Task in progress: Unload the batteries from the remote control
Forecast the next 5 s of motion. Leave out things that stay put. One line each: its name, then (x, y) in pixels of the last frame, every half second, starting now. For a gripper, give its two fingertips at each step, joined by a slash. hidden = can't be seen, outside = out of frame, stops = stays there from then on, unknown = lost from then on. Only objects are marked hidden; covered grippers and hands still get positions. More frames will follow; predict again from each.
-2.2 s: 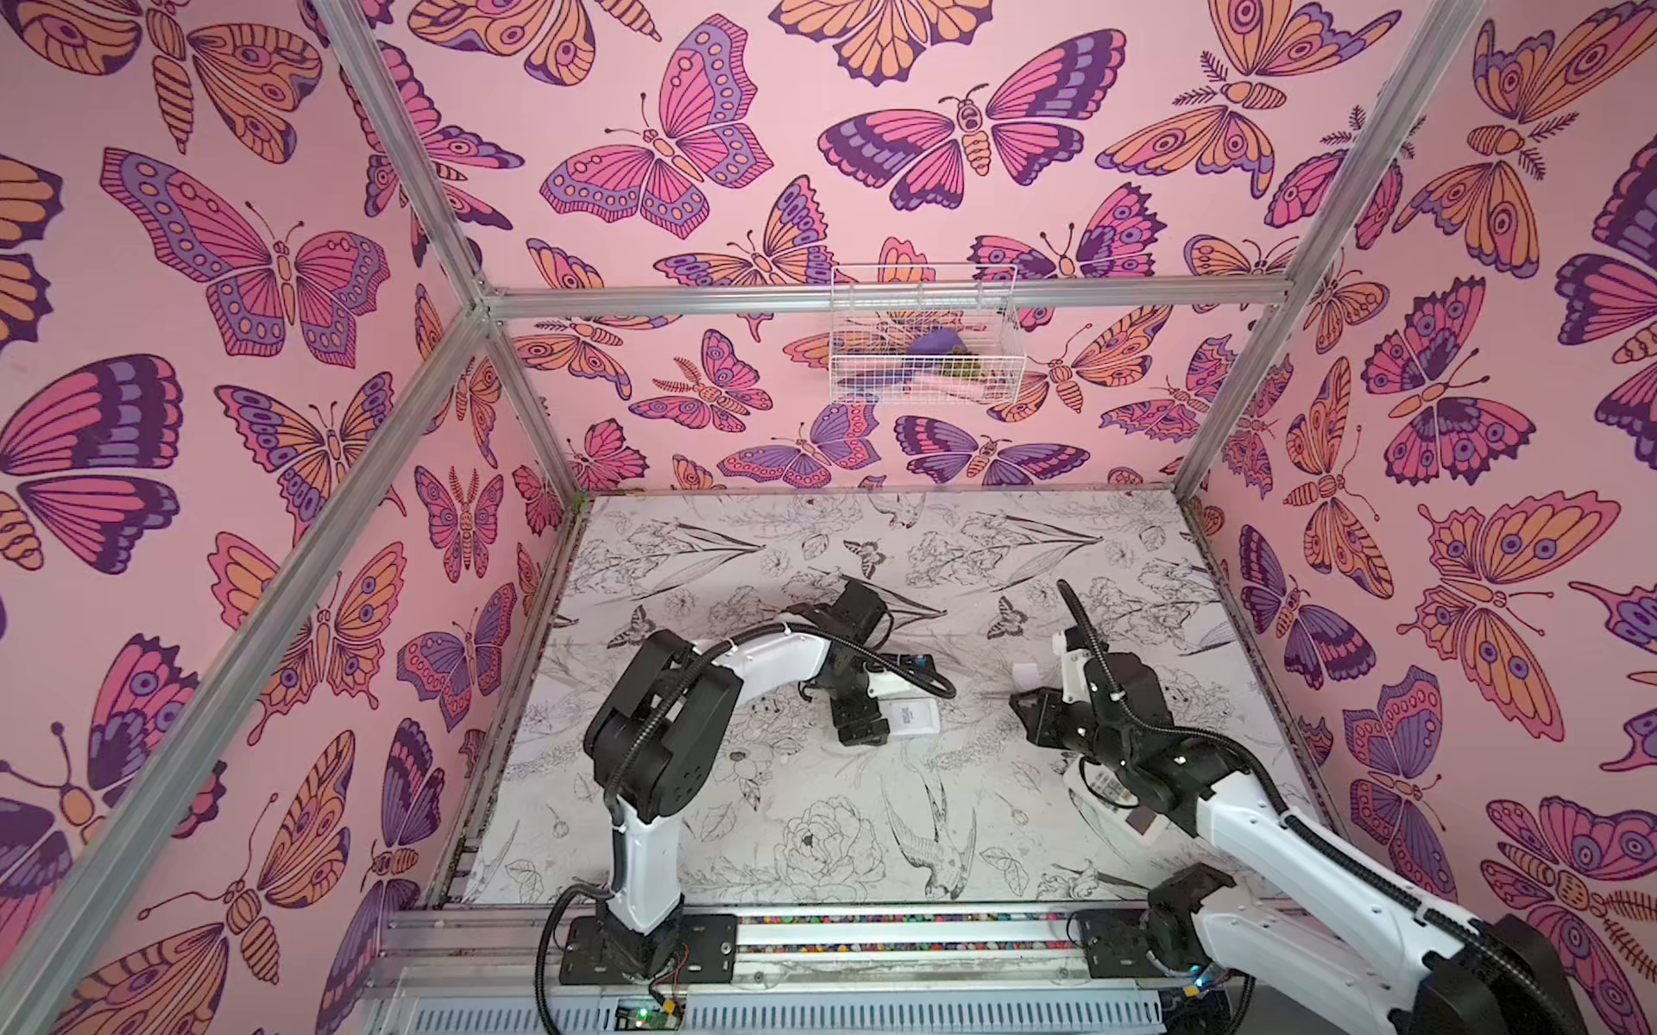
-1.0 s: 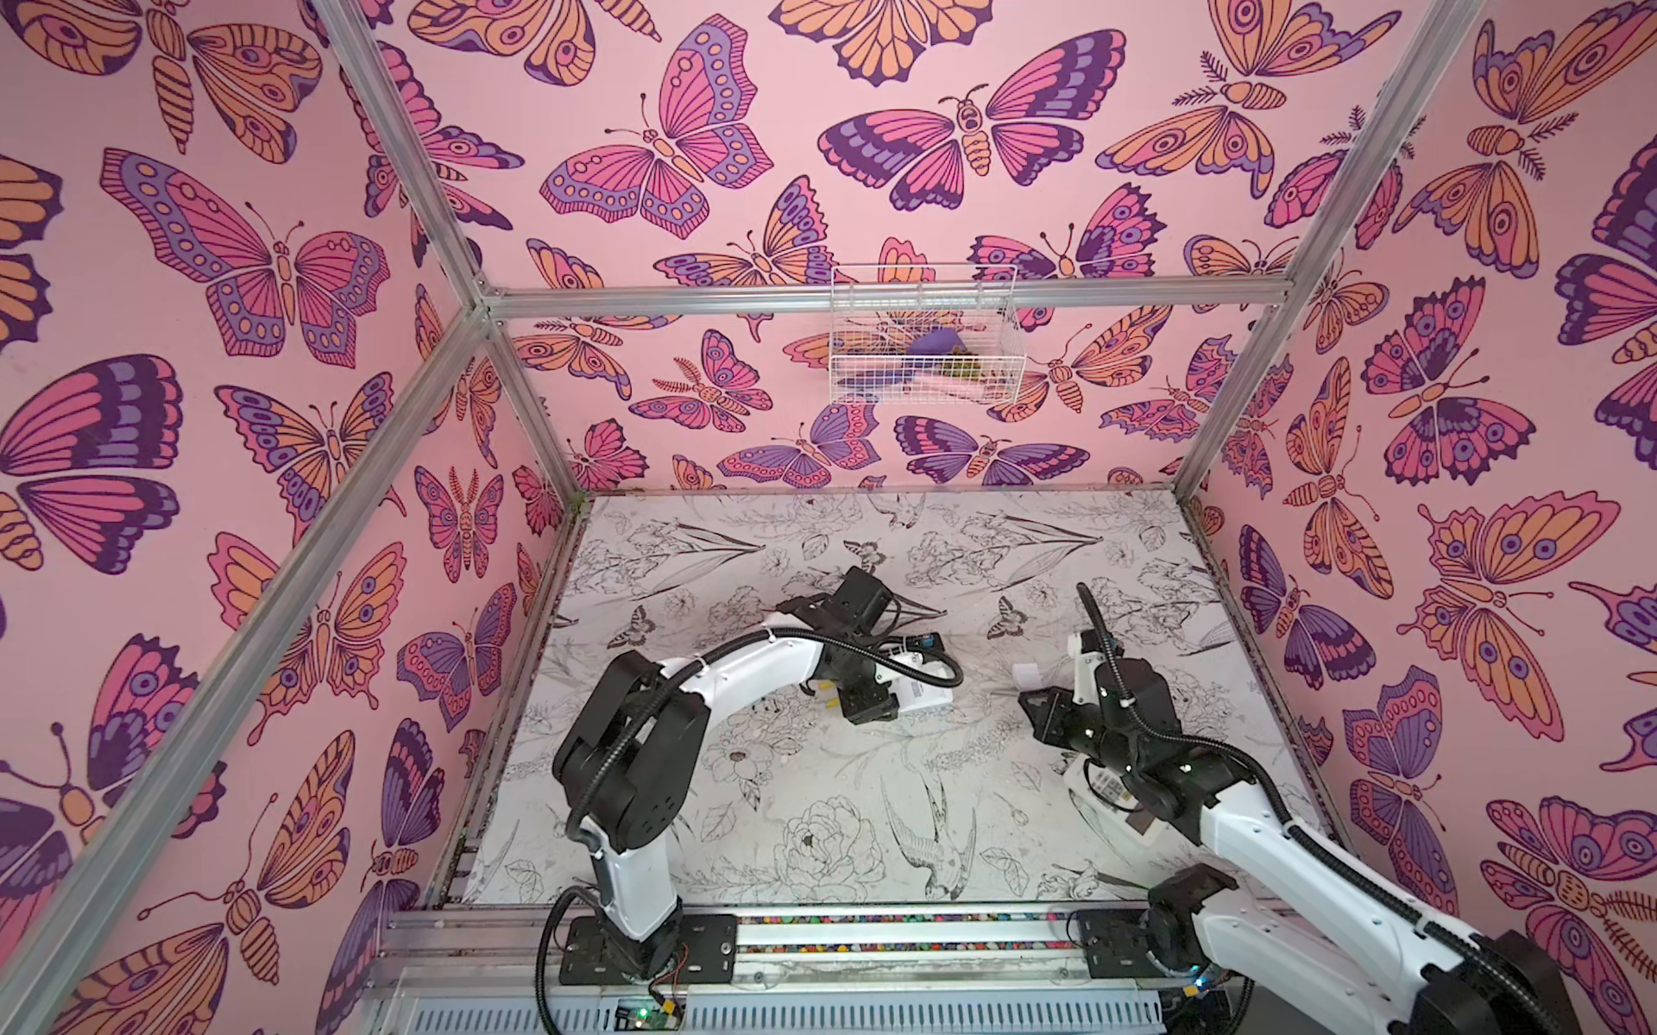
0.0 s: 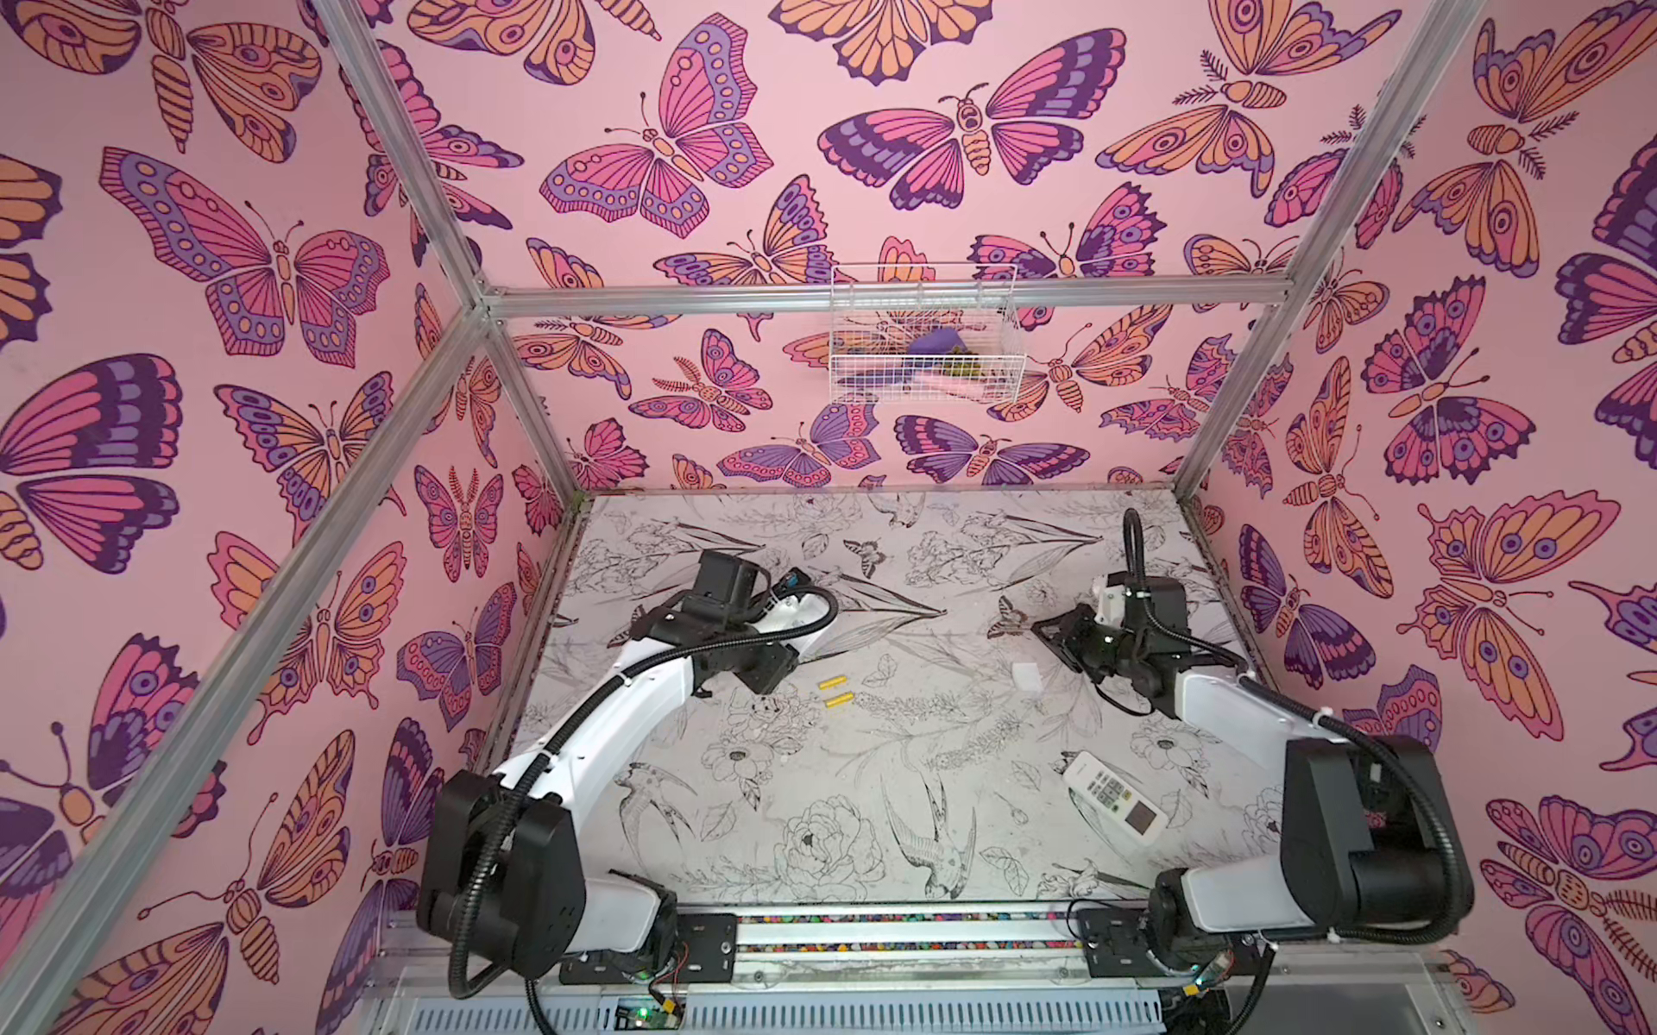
slim white remote control: (784, 626) (756, 644) (754, 672) stops
thin clear-handled screwdriver: (1012, 626) (1012, 618) (1014, 618) (1018, 619) (1023, 623) (1039, 635) (1051, 649) stops
left gripper: (790, 660)/(764, 639) (769, 670)/(743, 655) (769, 685)/(741, 670) (771, 687)/(740, 671) (777, 679)/(738, 661) stops
right gripper: (1030, 631)/(1033, 624) (1023, 626)/(1025, 618) (1025, 622)/(1027, 614) (1025, 618)/(1027, 610) (1025, 621)/(1026, 609) (1038, 632)/(1030, 613) (1040, 637)/(1030, 613) (1047, 644)/(1040, 617) (1056, 653)/(1055, 624) (1066, 664)/(1068, 632) (1077, 684)/(1076, 651)

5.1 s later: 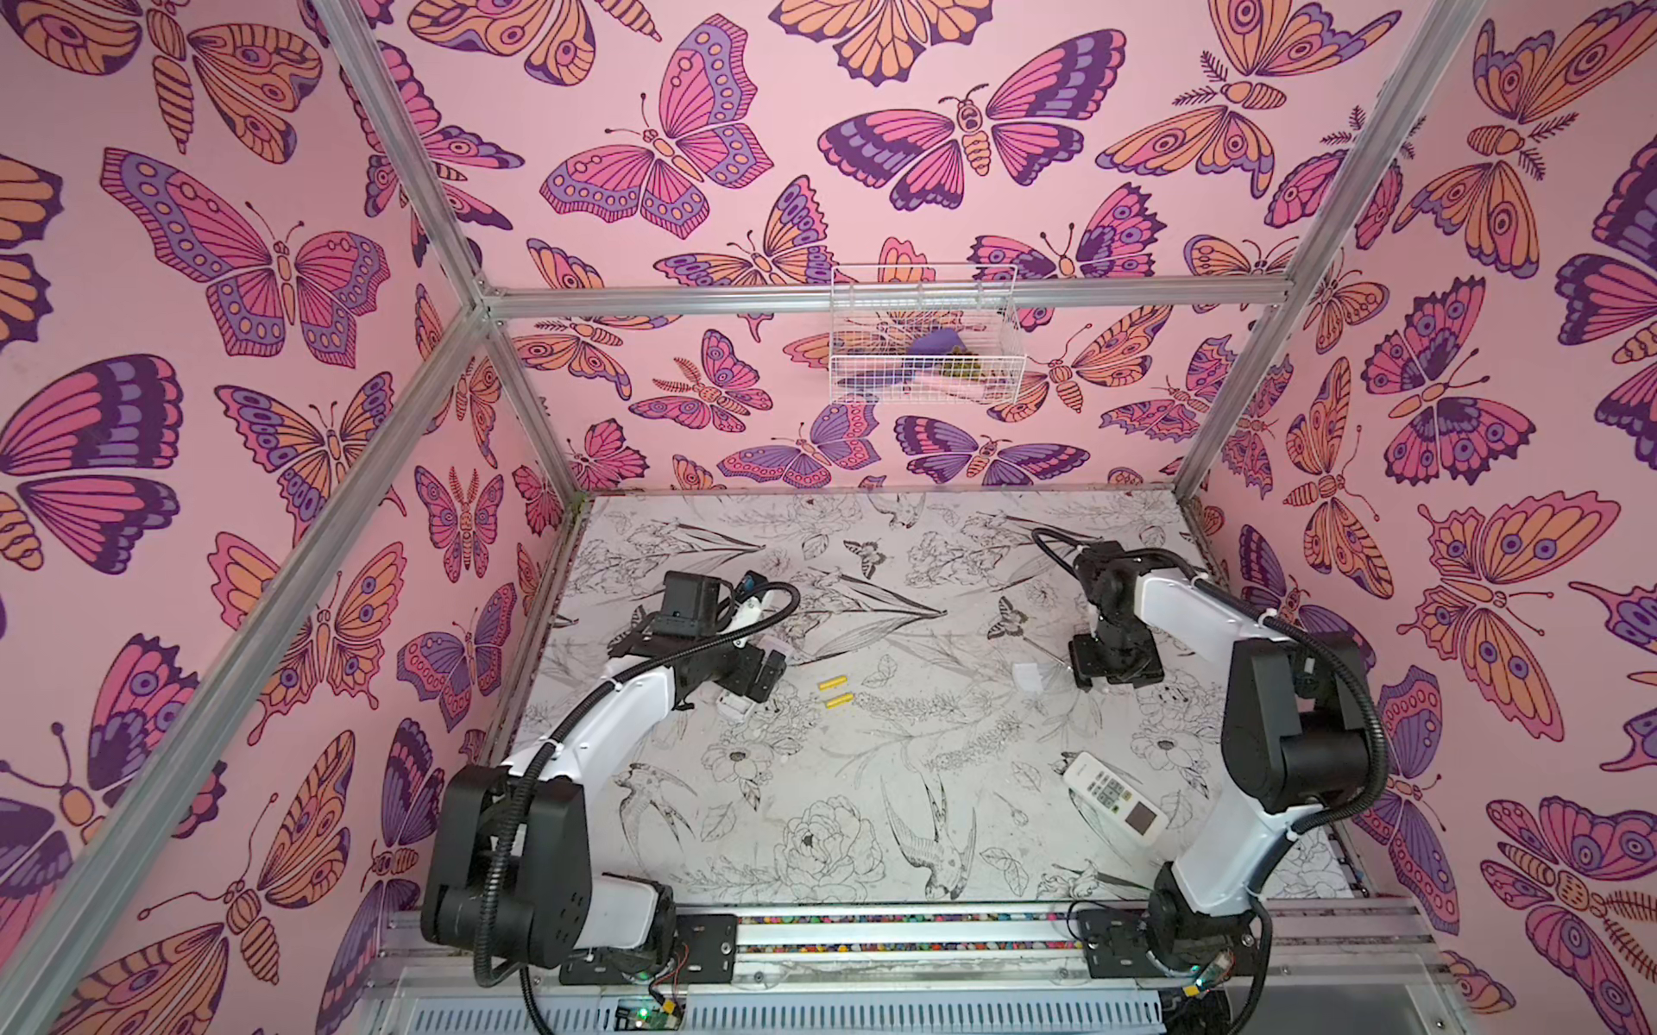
white remote control with display: (1116, 797) (1116, 797) (1116, 797) (1116, 797) (1116, 797) (1116, 797) (1116, 797) (1091, 763) (1049, 707) (1006, 635) (956, 603)
left gripper: (782, 670)/(743, 652) (782, 669)/(743, 651) (782, 668)/(743, 649) (782, 668)/(743, 649) (782, 668)/(743, 649) (782, 666)/(743, 648) (782, 665)/(743, 647) (787, 640)/(751, 622) (796, 603)/(764, 584) (831, 571)/(804, 552) (855, 603)/(824, 578)
right gripper: (1080, 688)/(1077, 655) (1067, 729)/(1053, 696) (1057, 770)/(1034, 737) (1064, 797)/(1034, 765) (1072, 805)/(1043, 771) (1073, 798)/(1049, 768) (1074, 791)/(1055, 764) (1062, 756)/(1043, 729) (1042, 706)/(1022, 676) (1020, 637)/(998, 600) (982, 602)/(969, 564)

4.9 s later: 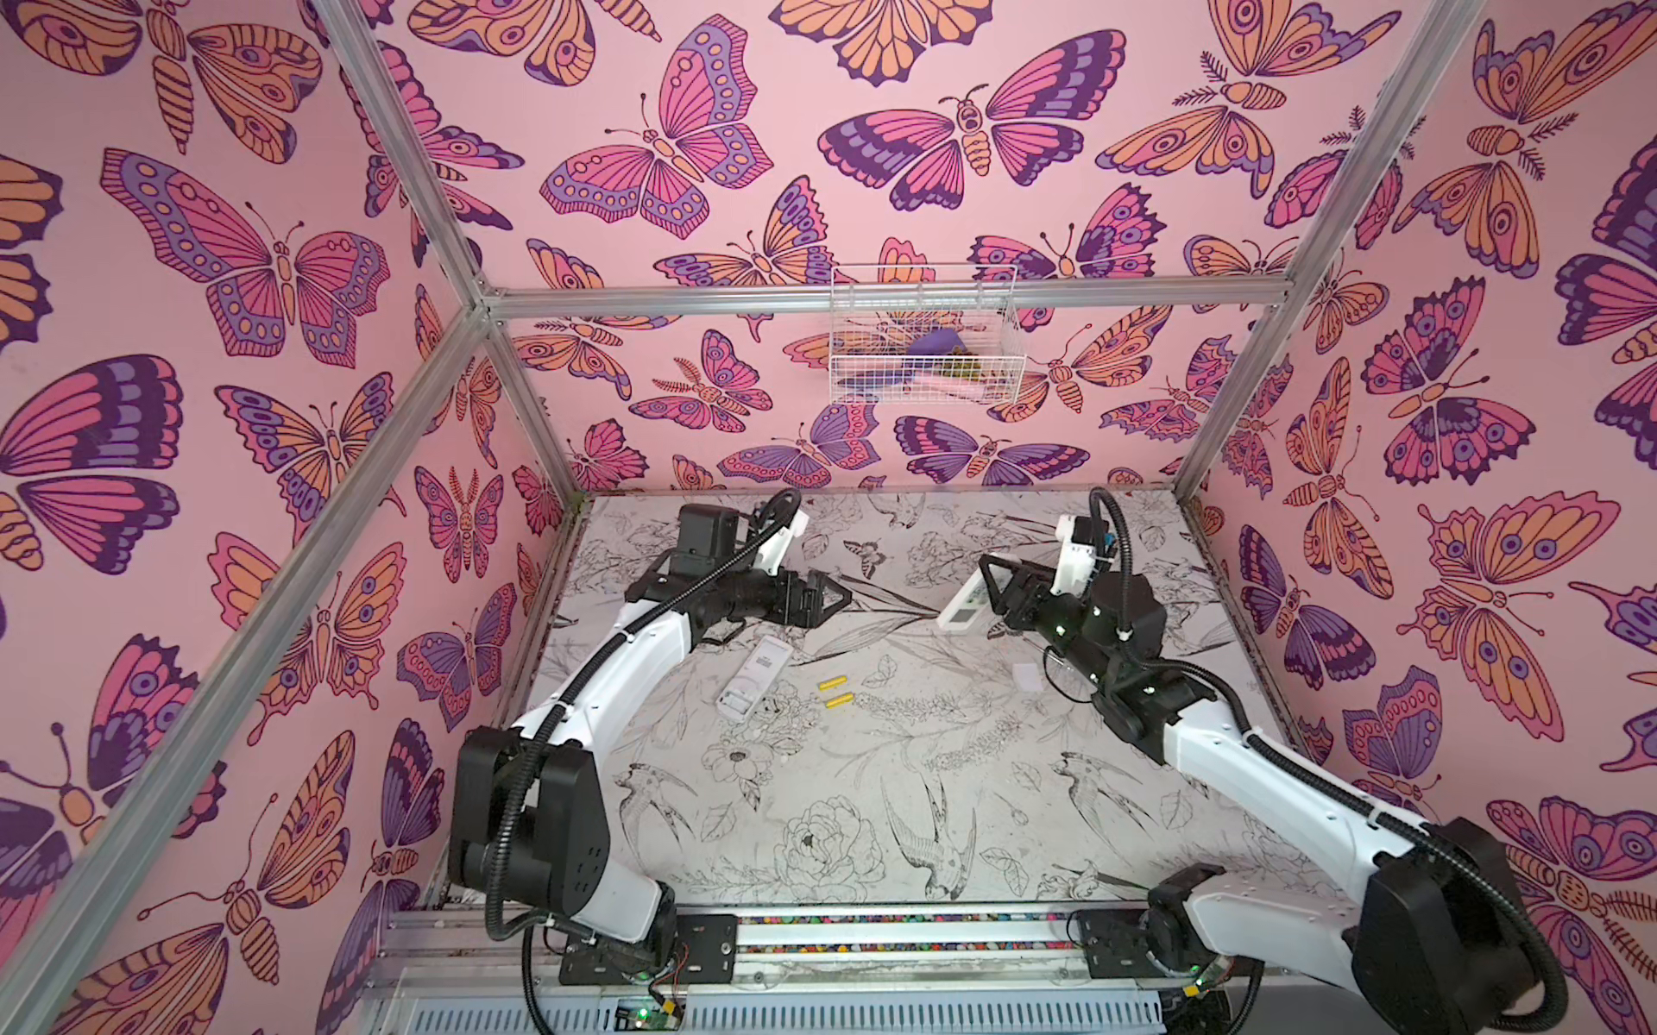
white remote control with display: (971, 598) (896, 626) (872, 613) (867, 611) (869, 605) (875, 609) (884, 619) (884, 625) (878, 628) (883, 637) (881, 645)
left gripper: (852, 600)/(821, 574) (867, 616)/(836, 593) (872, 629)/(843, 597) (866, 631)/(844, 606) (861, 626)/(844, 605) (860, 624)/(853, 603) (862, 626)/(867, 603) (858, 631)/(869, 607) (852, 639)/(864, 613) (855, 649)/(868, 624) (855, 656)/(868, 630)
right gripper: (997, 598)/(984, 559) (922, 621)/(909, 585) (904, 604)/(889, 570) (901, 600)/(886, 567) (920, 611)/(903, 574) (960, 639)/(942, 599) (1010, 678)/(994, 635) (1006, 683)/(989, 642) (964, 667)/(947, 631) (936, 664)/(920, 634) (928, 665)/(914, 639)

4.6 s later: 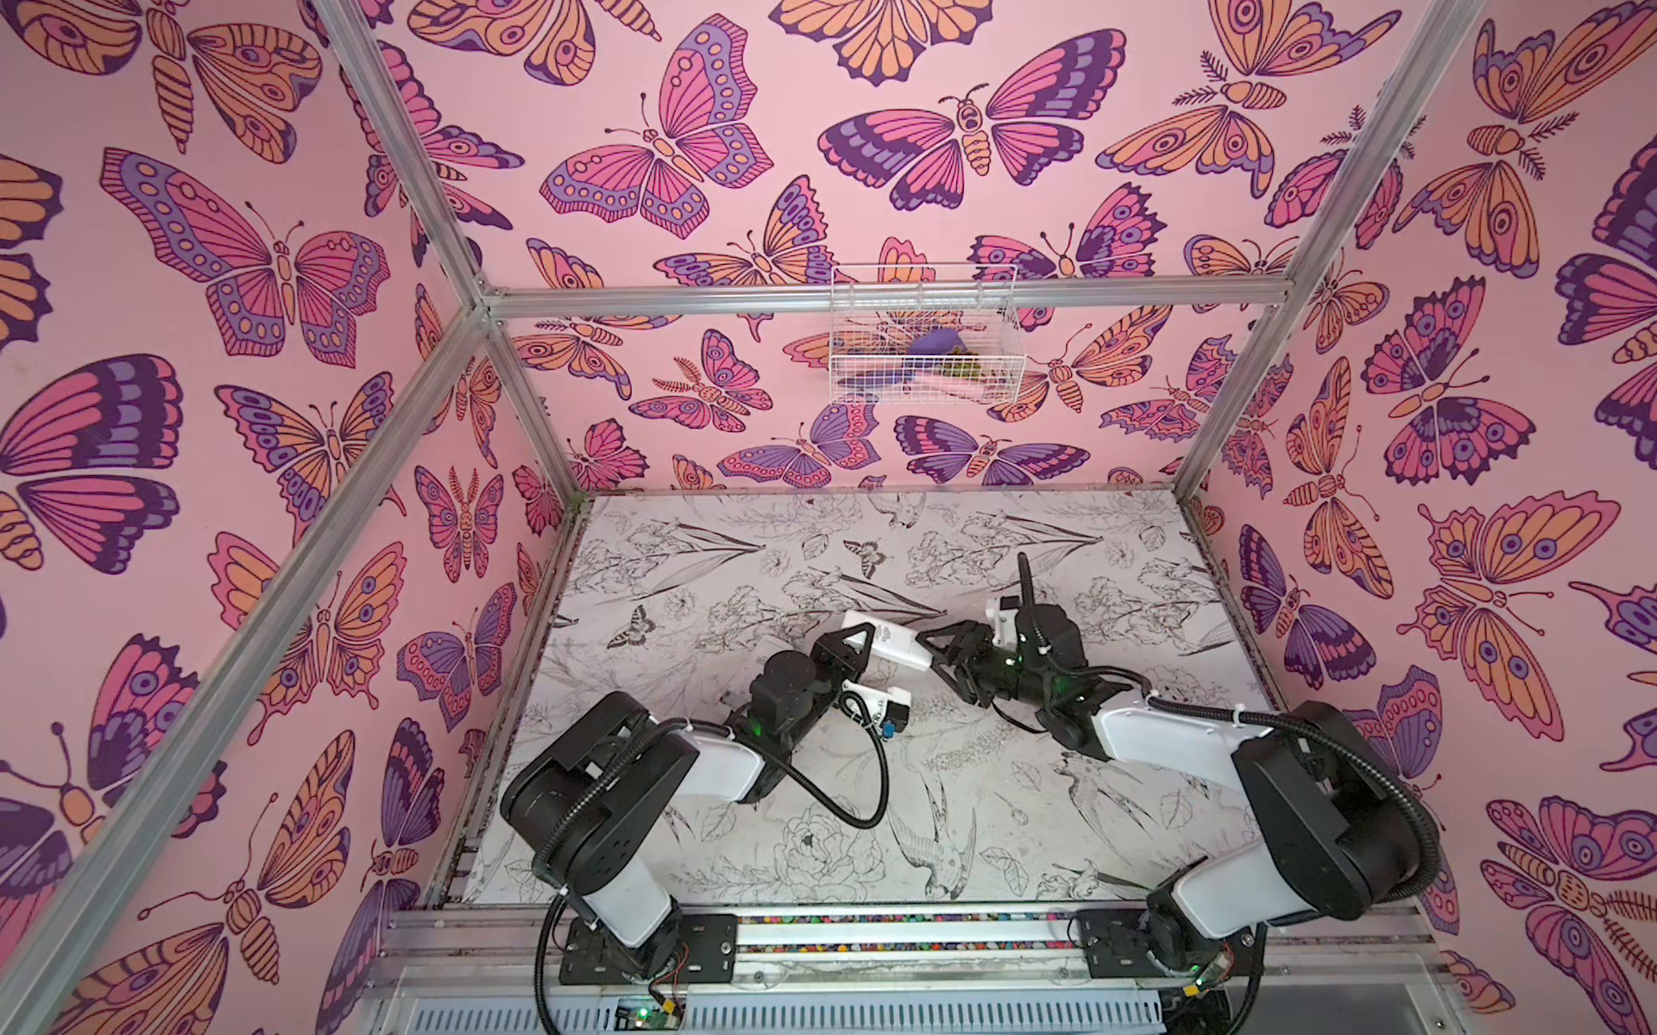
white remote control with display: (886, 639) (880, 647) (880, 649) (880, 647) (881, 647) (883, 647) (883, 647) (885, 650) (888, 654) (895, 664) (904, 677)
small white battery cover: (916, 652) (914, 657) (914, 660) (914, 656) (915, 655) (917, 655) (919, 655) (924, 653) (928, 652) (944, 653) (989, 657)
left gripper: (857, 652)/(870, 626) (854, 657)/(867, 631) (857, 660)/(867, 634) (854, 657)/(867, 631) (855, 657)/(868, 631) (857, 657)/(870, 631) (857, 657)/(870, 631) (861, 662)/(872, 635) (864, 667)/(875, 638) (871, 677)/(882, 649) (881, 687)/(892, 661)
right gripper: (932, 665)/(916, 637) (927, 665)/(914, 639) (922, 670)/(904, 642) (920, 664)/(906, 641) (924, 663)/(913, 647) (928, 664)/(920, 651) (929, 662)/(922, 649) (933, 660)/(924, 646) (936, 658)/(926, 642) (947, 657)/(939, 639) (1001, 660)/(991, 642)

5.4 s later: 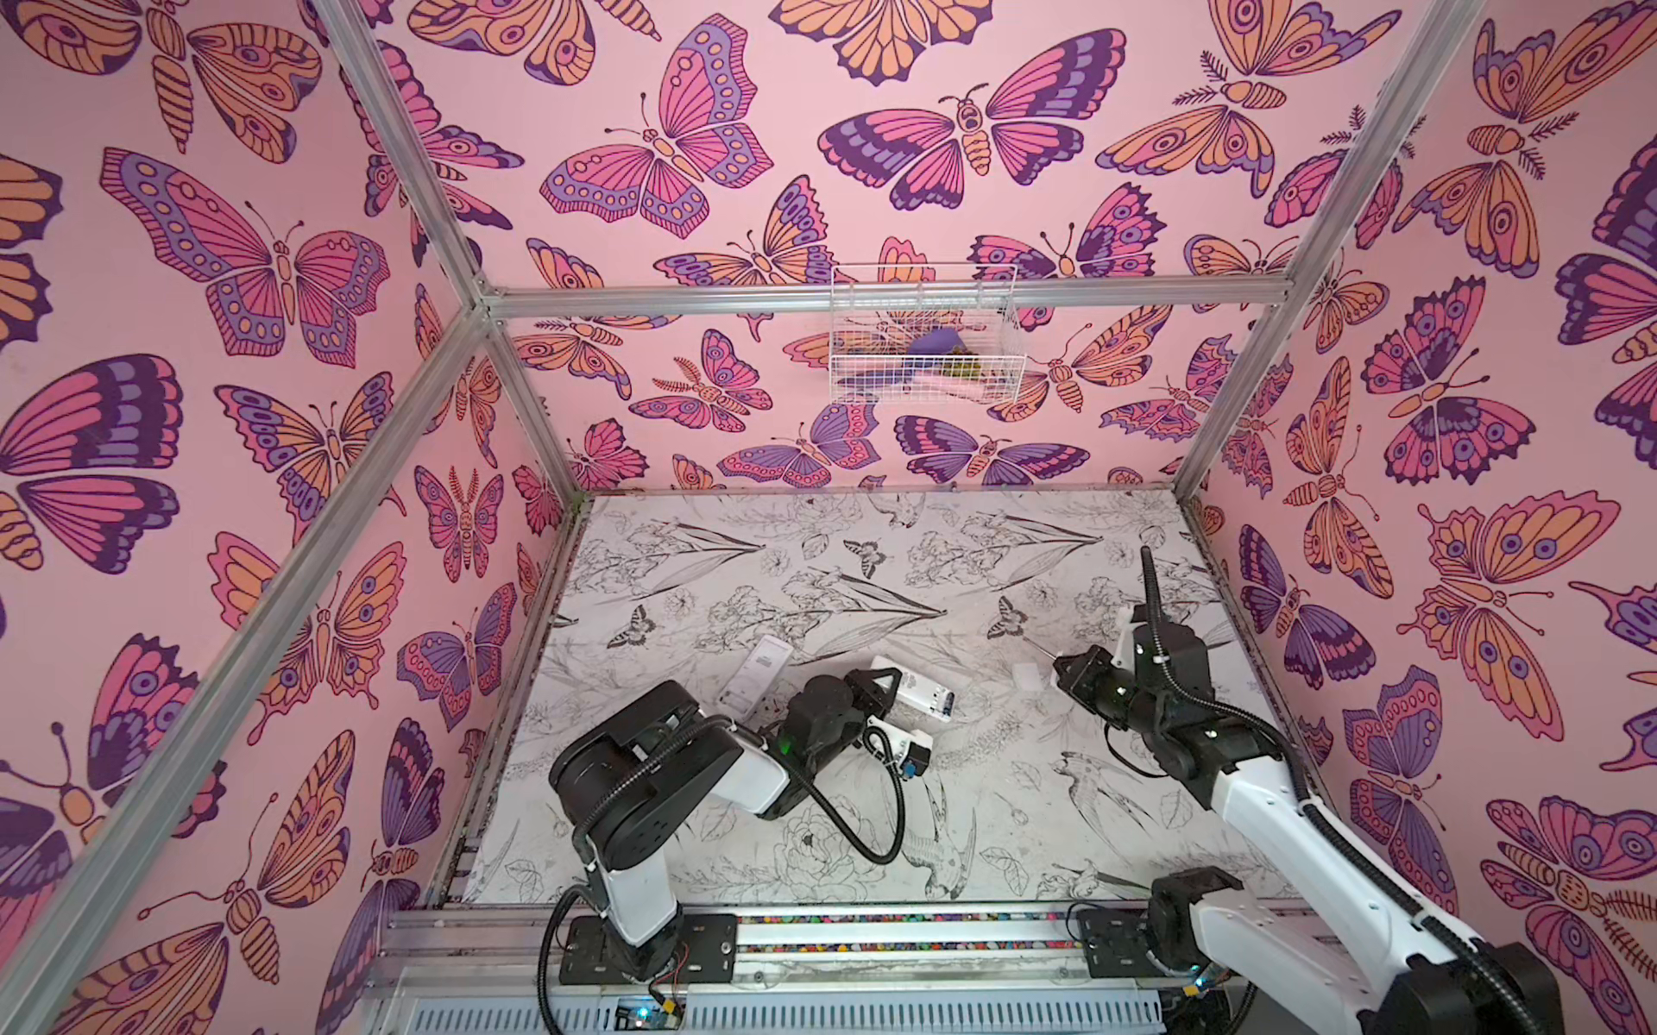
left gripper: (888, 696)/(898, 670) (896, 712)/(909, 686) (900, 718)/(916, 690) (903, 724)/(921, 691) (904, 713)/(922, 682) (880, 692)/(882, 666) (852, 670)/(835, 649) (826, 650)/(793, 634) stops
right gripper: (1061, 681)/(1054, 662) (1054, 719)/(1059, 704) (1058, 722)/(1057, 699) (1066, 706)/(1061, 678) (1073, 690)/(1068, 660) (1072, 683)/(1067, 652) (1069, 678)/(1064, 647) (1067, 674)/(1061, 643) (1069, 688)/(1061, 660) stops

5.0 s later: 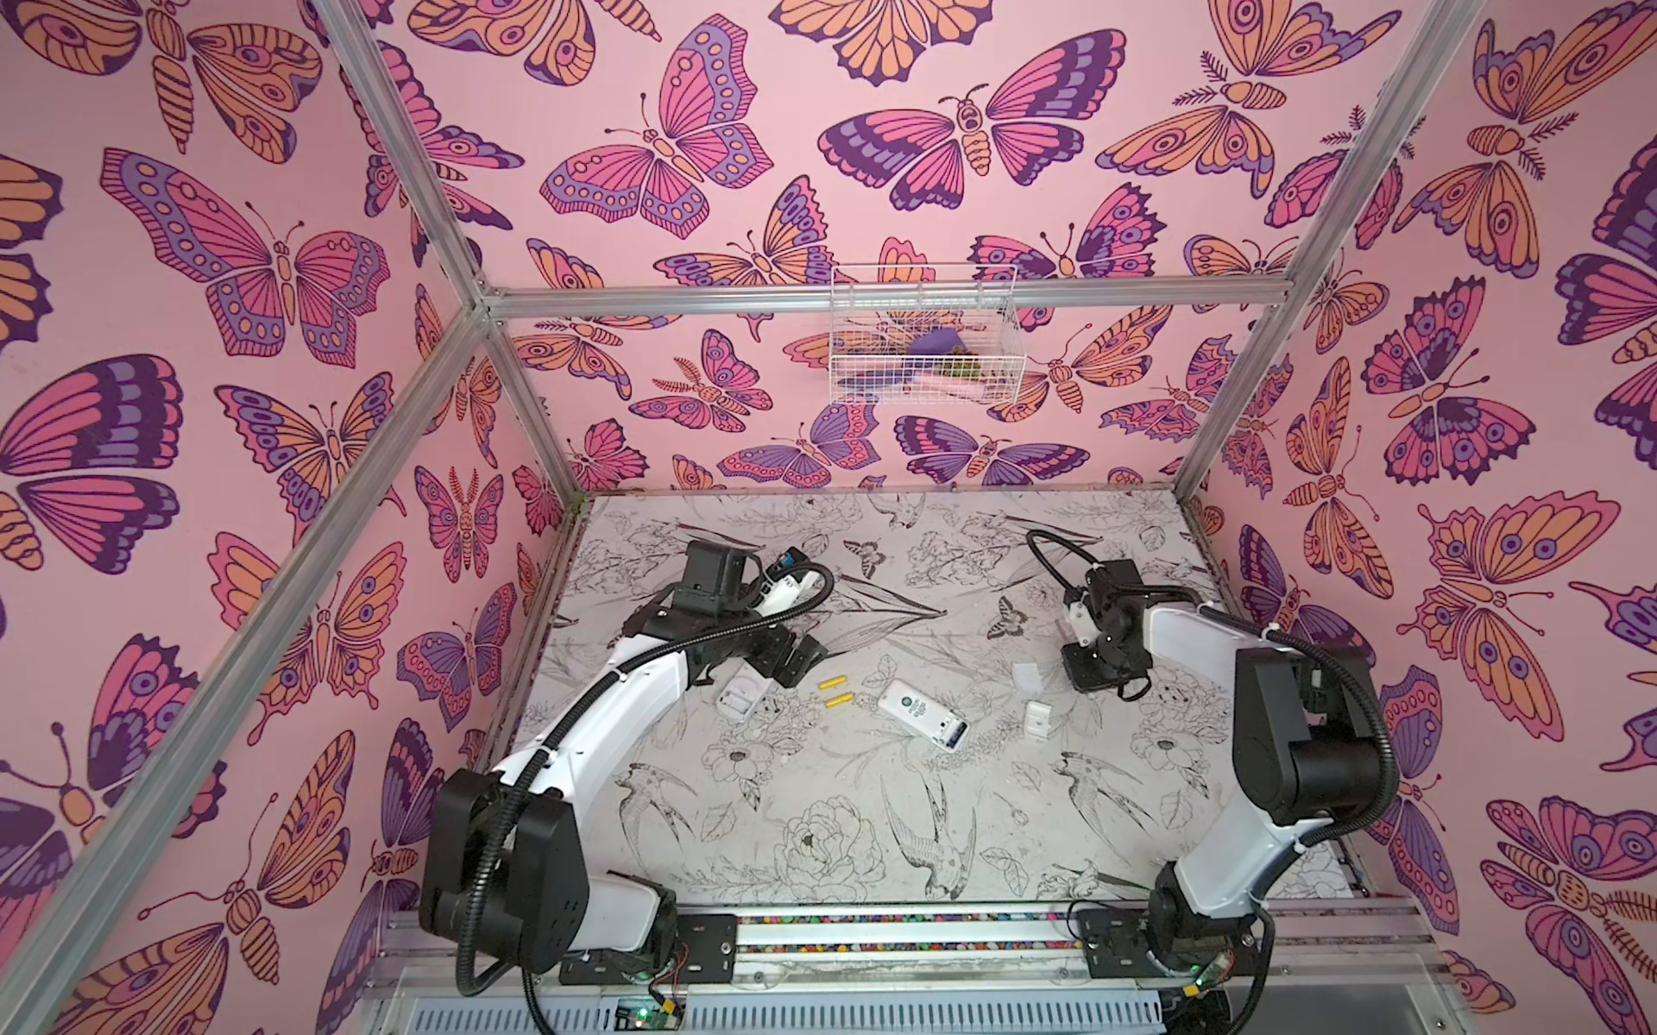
thin clear-handled screwdriver: (1056, 655) (1042, 638) (963, 653) (910, 697) (885, 707) (873, 704) (850, 635) (856, 609) stops
left gripper: (826, 652)/(792, 637) (829, 657)/(799, 638) (845, 668)/(819, 644) (852, 684)/(837, 656) (859, 701)/(854, 681) (853, 687)/(850, 679) (831, 627)/(831, 617) (836, 608)/(836, 600) (840, 603)/(840, 596) stops
right gripper: (1072, 686)/(1067, 670) (1058, 681)/(1051, 664) (980, 691)/(975, 681) (913, 742)/(921, 731) (896, 735)/(904, 718) (906, 735)/(909, 695) (972, 704)/(943, 645) (946, 672)/(917, 619) (930, 666)/(892, 620) (916, 653)/(879, 612) (909, 647)/(873, 608)

